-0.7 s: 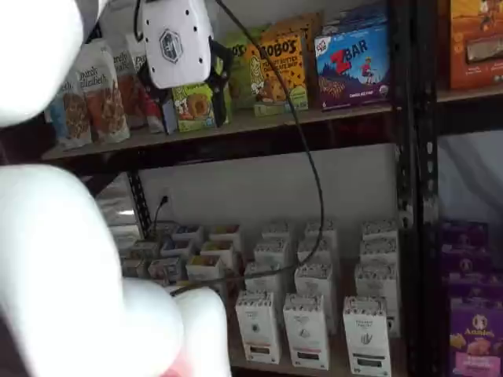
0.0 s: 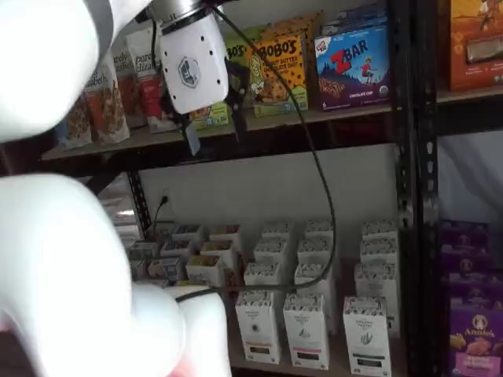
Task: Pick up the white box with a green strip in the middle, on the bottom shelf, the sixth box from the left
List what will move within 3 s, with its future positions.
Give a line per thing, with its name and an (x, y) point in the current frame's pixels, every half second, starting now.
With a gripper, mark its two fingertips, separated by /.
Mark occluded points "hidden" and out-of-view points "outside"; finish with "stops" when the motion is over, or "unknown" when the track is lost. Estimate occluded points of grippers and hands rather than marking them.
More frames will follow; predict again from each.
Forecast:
gripper: (197, 144)/(241, 131) (222, 180)/(263, 171) (243, 228)/(283, 223) (263, 267)/(301, 263) (274, 294)/(310, 293) (283, 312)/(318, 310) (296, 315)/(331, 312)

